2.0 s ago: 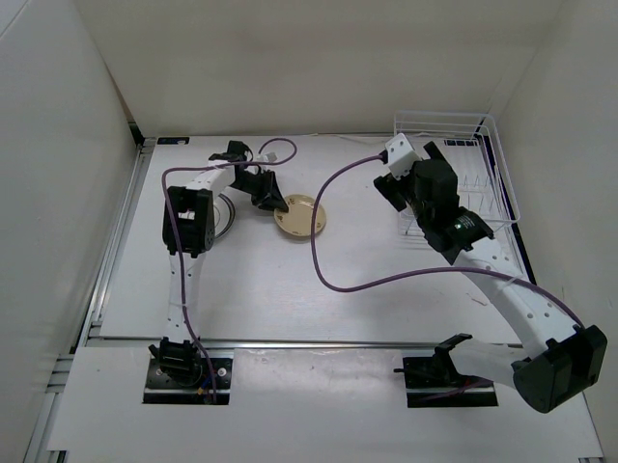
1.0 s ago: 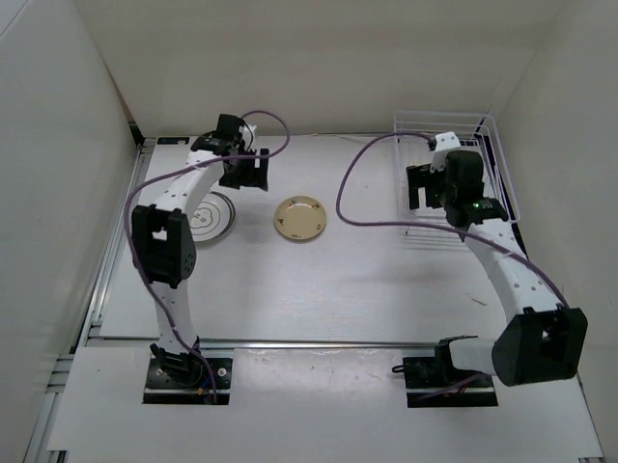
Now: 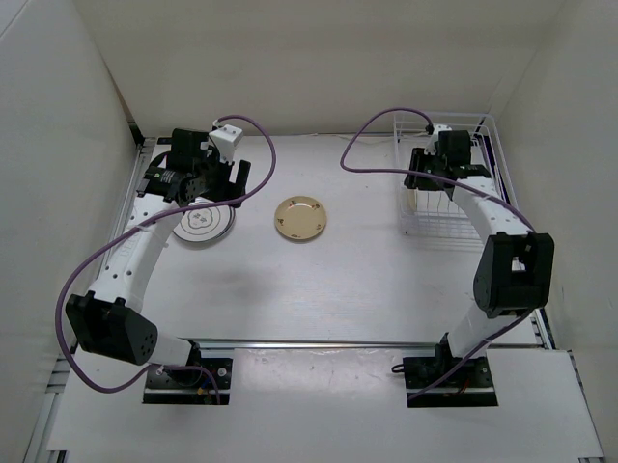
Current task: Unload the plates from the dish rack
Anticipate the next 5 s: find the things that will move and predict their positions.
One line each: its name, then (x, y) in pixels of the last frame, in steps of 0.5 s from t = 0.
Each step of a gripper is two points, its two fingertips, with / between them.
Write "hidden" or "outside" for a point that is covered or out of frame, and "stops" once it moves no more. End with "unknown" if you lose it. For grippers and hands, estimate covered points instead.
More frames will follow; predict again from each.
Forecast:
cream plate with dark green patch: (412, 191) (412, 191) (413, 188) (419, 174) (418, 169) (398, 193) (372, 208) (337, 211) (313, 215) (301, 217) (301, 219)
robot's left gripper: (215, 185)/(245, 196) (215, 186)/(245, 197) (215, 187)/(245, 198) (216, 194)/(245, 205) (216, 197)/(246, 208) (231, 207)/(256, 213) (249, 217)/(269, 219) (255, 212)/(275, 211) (274, 219)/(288, 215) (279, 213)/(279, 213) (281, 217)/(281, 217)
robot's right gripper: (406, 182)/(417, 183) (406, 181)/(411, 181) (407, 179)/(407, 179) (418, 159)/(418, 159) (390, 191)/(390, 191) (388, 219)/(388, 219) (372, 225)/(372, 225) (339, 233)/(339, 233) (311, 239)/(311, 239) (301, 238)/(301, 238) (299, 251)/(297, 226)

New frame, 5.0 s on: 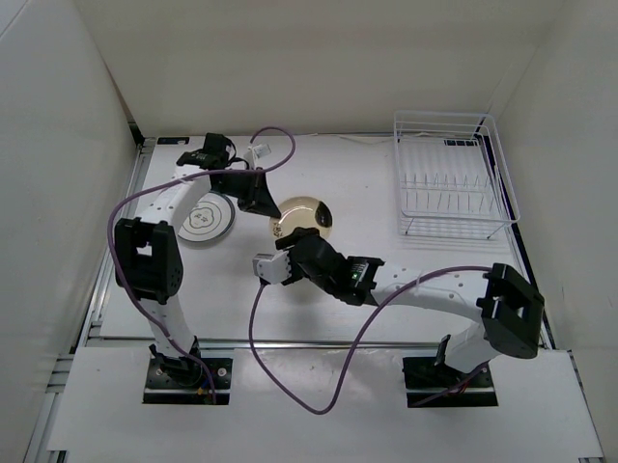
cream plate with dark green patch: (301, 220) (300, 213) (298, 209) (297, 199) (292, 213) (294, 215) stops
robot's left gripper: (281, 215)/(281, 215) (281, 215)/(281, 215) (280, 217)/(281, 217) (277, 192)/(277, 192) (272, 211)/(272, 211) (273, 211)/(276, 210) (272, 213)/(284, 209) (250, 191)/(273, 191) (121, 186)/(158, 178) (127, 253)/(162, 244) (122, 264)/(157, 252)
robot's right gripper: (297, 249)/(296, 229) (315, 231)/(330, 198) (384, 192)/(419, 178) (425, 190)/(460, 191) (426, 188)/(460, 191) (425, 189)/(458, 191) (423, 193)/(456, 196) (432, 199)/(467, 201) (442, 216)/(479, 214) (454, 241)/(493, 240) (457, 248)/(497, 251)

